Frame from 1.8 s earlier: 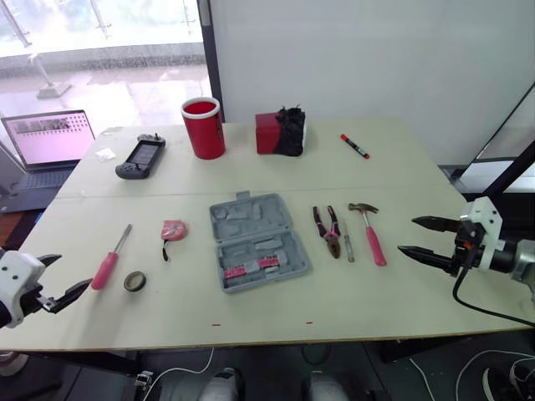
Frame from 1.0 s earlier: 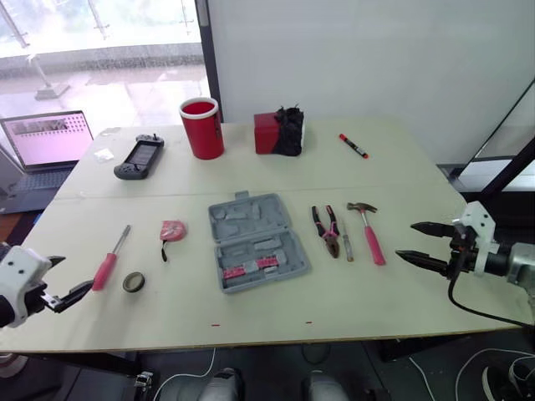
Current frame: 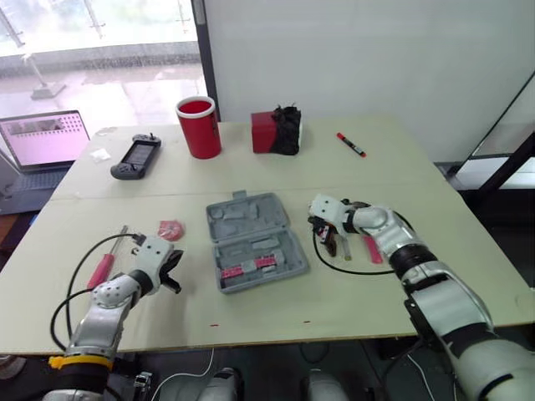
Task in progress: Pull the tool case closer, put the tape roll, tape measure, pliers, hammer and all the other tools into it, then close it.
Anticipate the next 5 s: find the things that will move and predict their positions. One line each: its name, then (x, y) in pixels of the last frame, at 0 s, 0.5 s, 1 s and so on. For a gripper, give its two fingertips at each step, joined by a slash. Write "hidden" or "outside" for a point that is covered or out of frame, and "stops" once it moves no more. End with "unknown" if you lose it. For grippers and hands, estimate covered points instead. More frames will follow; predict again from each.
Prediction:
grey tool case: (256, 242) (247, 241) (247, 249) (246, 256) (245, 272) (246, 291) (251, 298) (253, 303) stops
pink tape measure: (171, 231) (161, 234) (159, 235) (157, 236) (156, 237) (159, 236) (166, 233) stops
left gripper: (174, 248)/(183, 251) (203, 242)/(211, 241) (202, 247)/(208, 248) (201, 253)/(206, 254) (200, 269)/(204, 270) (201, 289)/(204, 290) (205, 292)/(208, 294) (207, 296)/(210, 298) (206, 296)/(210, 298) (170, 284)/(179, 293) (94, 289)/(119, 302)
right gripper: (310, 213)/(308, 221) (289, 226)/(286, 230) (286, 234)/(283, 237) (283, 242)/(279, 245) (281, 255)/(277, 257) (283, 272)/(279, 274) (289, 282)/(286, 284) (293, 287)/(289, 289) (294, 289)/(291, 292) (324, 272)/(320, 283) (387, 265)/(376, 285)

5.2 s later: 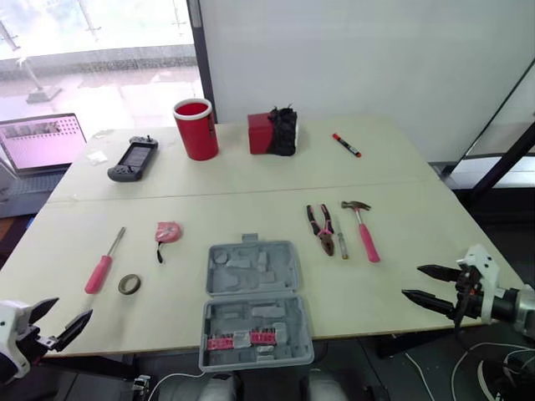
black tape roll: (130, 284) (134, 281) (135, 280) (132, 281) (131, 282) (132, 282) (157, 267) (198, 243) (222, 232) (222, 242) (222, 251)
left gripper: (59, 297)/(93, 309) (68, 302)/(105, 308) (67, 320)/(108, 319) (89, 285)/(132, 290) (113, 272)/(148, 276) (126, 273)/(152, 274) (156, 262)/(174, 265) (202, 241)/(211, 247) (230, 231)/(233, 239) (229, 239)/(231, 247) (228, 247)/(230, 256)
right gripper: (416, 267)/(401, 291) (332, 228)/(332, 259) (289, 225)/(298, 264) (276, 226)/(282, 267) (273, 230)/(277, 272) (270, 231)/(275, 276) (270, 232)/(274, 277) (272, 233)/(273, 277) (273, 232)/(271, 275) (272, 228)/(268, 271) (271, 224)/(265, 266)

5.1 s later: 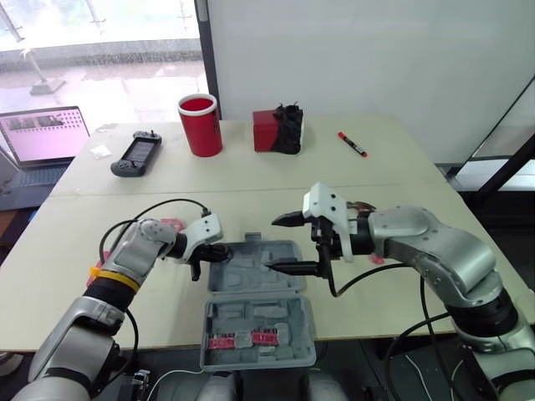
black tape roll: (222, 253) (221, 254) (220, 255) (219, 255) (219, 255) (219, 256) (220, 256) (220, 256) (223, 256) (236, 254) (235, 254)
pink tape measure: (171, 230) hidden hidden (166, 231) (166, 231) (167, 231) (168, 231) (168, 231) (172, 231) (186, 226) (185, 226)
left gripper: (227, 249)/(230, 257) (222, 244)/(227, 254) (217, 239)/(224, 251) (219, 237)/(224, 248) (225, 246)/(228, 255) (184, 246)/(195, 258) (111, 241)/(136, 257) (76, 260)/(109, 272) (63, 279)/(101, 286) (104, 267)/(142, 271) (145, 237)/(181, 238)
right gripper: (271, 223)/(264, 265) (269, 222)/(262, 264) (268, 222)/(261, 263) (267, 221)/(260, 262) (266, 221)/(259, 262) (303, 226)/(292, 262) (367, 235)/(349, 261) (385, 237)/(364, 258) (377, 231)/(355, 253) (313, 210)/(302, 244) (290, 219)/(286, 259)

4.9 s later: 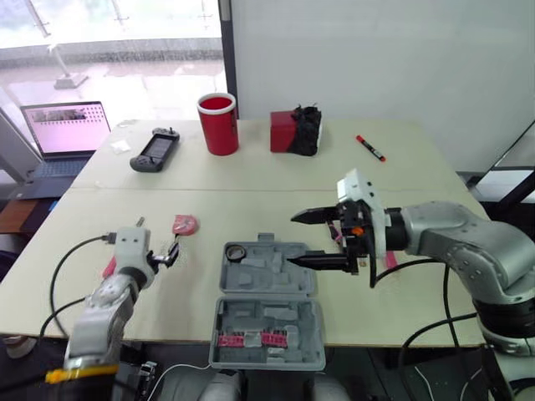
pink tape measure: (186, 226) (181, 226) (182, 226) (182, 225) (179, 240) (175, 277) (173, 303) (173, 305) (176, 301) (181, 293) (186, 285)
left gripper: (140, 238)/(178, 239) (160, 237)/(188, 237) (165, 240)/(180, 240) (169, 236)/(177, 237) (169, 252)/(174, 253) (170, 294)/(175, 295) (165, 323)/(172, 325) (149, 309)/(166, 323) (140, 282)/(160, 313) (156, 276)/(171, 306) (173, 269)/(182, 299)
right gripper: (290, 220)/(286, 259) (292, 216)/(286, 256) (297, 213)/(289, 252) (296, 215)/(290, 253) (293, 219)/(287, 257) (283, 227)/(280, 266) (275, 231)/(272, 270) (276, 234)/(274, 274) (280, 241)/(277, 280) (281, 238)/(277, 277) (282, 236)/(276, 274)

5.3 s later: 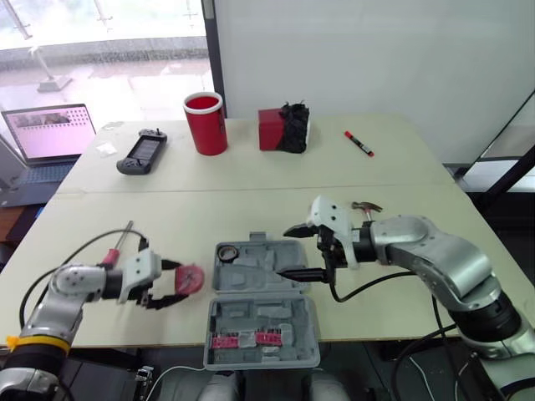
black tape roll: (227, 254) (223, 255) (219, 255) (216, 256) (217, 256) stops
pink tape measure: (189, 280) (207, 266) (225, 253) (244, 243) (264, 244) (284, 253) (306, 272) (328, 292) (327, 291) (327, 290) (325, 274)
left gripper: (183, 265)/(189, 295) (202, 251)/(207, 284) (220, 237)/(225, 273) (230, 230)/(235, 269) (203, 251)/(212, 290) (189, 263)/(200, 302) (195, 262)/(204, 301) (201, 261)/(209, 301) (201, 263)/(207, 304) (200, 267)/(205, 308) (195, 271)/(203, 311)
right gripper: (283, 235)/(276, 272) (268, 236)/(264, 262) (254, 238)/(253, 252) (246, 239)/(247, 244) (266, 240)/(268, 245) (290, 248)/(293, 252) (320, 265)/(323, 269) (349, 283)/(353, 285) (333, 275)/(337, 299) (322, 272)/(322, 306) (316, 260)/(314, 290)

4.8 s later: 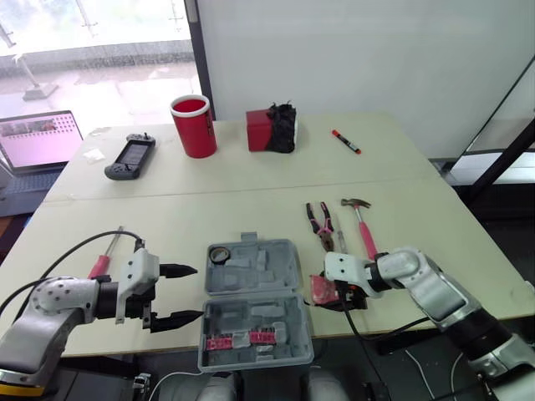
pink tape measure: (326, 289) (323, 251) (302, 251) (281, 250) (275, 250) (274, 250) (274, 251) (274, 251) (275, 251) (277, 252) (281, 252)
left gripper: (198, 272)/(204, 312) (191, 270)/(201, 308) (190, 275)/(202, 314) (189, 280)/(203, 320) (188, 281)/(202, 321) (188, 279)/(202, 318) (192, 270)/(205, 309) (189, 266)/(201, 303) (154, 254)/(175, 282) (70, 268)/(106, 280) (51, 291)/(89, 296)
right gripper: (318, 275)/(315, 305) (313, 238)/(312, 267) (291, 239)/(292, 265) (269, 240)/(272, 263) (268, 238)/(269, 265) (270, 234)/(268, 261) (267, 233)/(265, 244) (276, 241)/(274, 254) (300, 226)/(293, 249) (388, 243)/(365, 261) (436, 251)/(408, 260)

